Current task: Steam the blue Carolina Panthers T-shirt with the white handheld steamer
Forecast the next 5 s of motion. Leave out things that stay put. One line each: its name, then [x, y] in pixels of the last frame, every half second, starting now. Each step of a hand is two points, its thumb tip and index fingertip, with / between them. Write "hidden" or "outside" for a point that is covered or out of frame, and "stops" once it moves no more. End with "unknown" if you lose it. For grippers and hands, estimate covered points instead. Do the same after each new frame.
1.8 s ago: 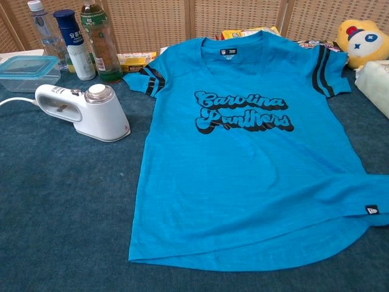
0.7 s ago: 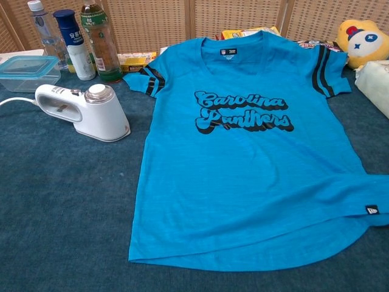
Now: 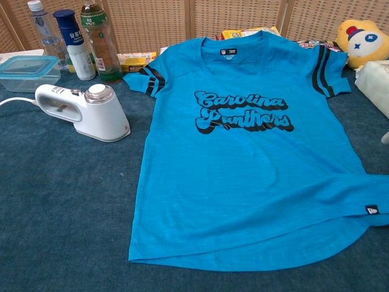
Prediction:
white handheld steamer: [88, 113] [88, 113] [88, 113] [88, 113] [88, 113] [88, 113] [88, 113] [88, 113] [88, 113] [88, 113] [98, 114]
left robot hand: outside outside outside outside outside outside outside [17, 98]/[46, 55] [60, 105]/[86, 68] [76, 108]/[105, 73] [88, 112]/[112, 84]
right robot hand: [388, 195]/[382, 141] [388, 206]/[354, 158] [368, 214]/[340, 176] [359, 208]/[348, 181] [350, 201]/[354, 184] [348, 195]/[353, 180] [351, 193]/[356, 178] [351, 189]/[356, 175] [353, 184]/[357, 171] [355, 182]/[360, 169] [357, 180]/[363, 167]

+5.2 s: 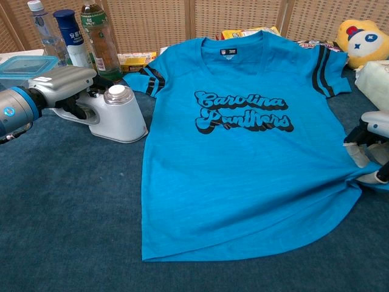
white handheld steamer: [104, 114] [91, 122] [86, 97] [119, 94] [166, 122] [197, 143] [201, 157] [190, 165] [162, 130] [157, 118] [191, 126]
left robot hand: [92, 114]/[112, 90] [79, 119]/[93, 97] [72, 100]/[81, 73] [106, 96]/[118, 68] [153, 119]/[167, 96] [182, 138]/[198, 117] [184, 148]/[202, 130] [170, 153]/[189, 136] [148, 124]/[163, 105] [146, 114]/[157, 94] [179, 122]/[191, 103]
right robot hand: [357, 179]/[363, 166] [357, 176]/[364, 164] [355, 176]/[363, 163] [352, 174]/[359, 161] [357, 171]/[365, 157] [363, 171]/[371, 158] [361, 182]/[369, 168] [351, 195]/[362, 182] [351, 195]/[362, 182] [355, 193]/[366, 180] [356, 193]/[367, 180]

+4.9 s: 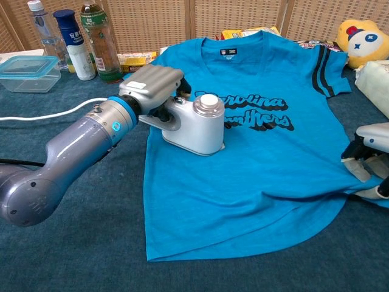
white handheld steamer: [185, 122] [218, 141] [238, 164] [222, 190] [194, 184] [174, 143] [175, 122] [204, 128] [232, 148] [208, 159] [130, 110]
left robot hand: [173, 119]/[184, 99] [205, 136]/[218, 117] [221, 156]/[237, 136] [200, 176]/[221, 158] [171, 171]/[191, 154] [158, 136]/[173, 118] [163, 118]/[174, 99] [190, 124]/[202, 105] [216, 142]/[231, 122] [194, 148]/[212, 130] [117, 107]/[132, 84]
right robot hand: [355, 193]/[366, 181] [361, 192]/[371, 179] [362, 192]/[372, 179] [359, 194]/[368, 181] [356, 195]/[366, 182] [360, 193]/[370, 180] [365, 190]/[376, 177] [371, 187]/[380, 174] [375, 186]/[384, 172] [370, 187]/[380, 174] [366, 191]/[376, 178]

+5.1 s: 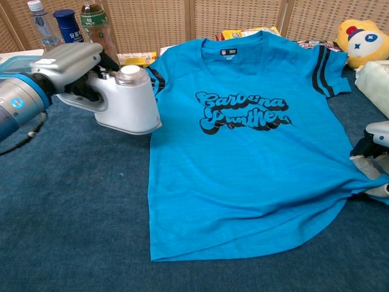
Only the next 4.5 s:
white handheld steamer: [114, 100] [94, 94] [110, 103] stops
left robot hand: [102, 99]/[116, 75] [83, 94]/[93, 72] [101, 103]/[110, 83] [102, 107]/[113, 82] [98, 107]/[115, 70] [97, 109]/[114, 63] [89, 108]/[105, 54] [76, 102]/[88, 40] outside outside
right robot hand: [365, 192]/[375, 178] [365, 190]/[375, 177] [366, 189]/[375, 175] [364, 188]/[372, 175] [361, 188]/[370, 174] [359, 188]/[368, 174] [359, 190]/[363, 174] [366, 189]/[355, 168] [382, 178]/[352, 149] outside

